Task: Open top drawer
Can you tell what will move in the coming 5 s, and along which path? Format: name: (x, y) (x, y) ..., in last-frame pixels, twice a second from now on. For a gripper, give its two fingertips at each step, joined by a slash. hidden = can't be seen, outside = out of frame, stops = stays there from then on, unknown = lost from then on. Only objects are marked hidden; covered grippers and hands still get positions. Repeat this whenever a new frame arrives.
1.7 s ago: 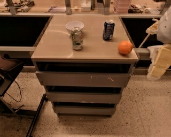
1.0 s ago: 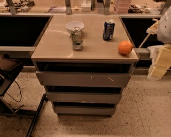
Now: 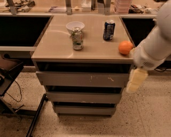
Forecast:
gray cabinet drawer: (84, 62) (84, 62) (84, 62) (84, 62) (84, 62) (84, 62) (84, 63) (83, 64) (83, 65) (83, 67) (83, 69)
robot gripper with cream fingers: (129, 92)/(130, 53) (114, 95)/(117, 68) (108, 95)/(111, 73) (106, 94)/(111, 72) (105, 92)/(111, 71) (105, 91)/(111, 72) (106, 87)/(110, 75) (107, 85)/(110, 78) (107, 86)/(110, 79) (107, 88)/(110, 79) (108, 90)/(110, 81)

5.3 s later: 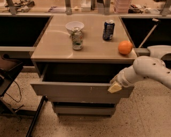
gray cabinet drawer: (83, 70) (83, 73) (83, 77) (83, 79) (83, 80) (82, 83) (82, 86) (82, 88) (82, 89) (81, 91) (81, 91)
robot gripper with cream fingers: (108, 91)/(110, 82) (110, 94)/(111, 86) (111, 98)/(112, 89) (112, 100)/(113, 93) (113, 101)/(114, 95) (114, 104)/(115, 98) (115, 108)/(116, 102) (116, 110)/(116, 104) (115, 112)/(116, 106) (116, 111)/(116, 108) (116, 111)/(116, 108)

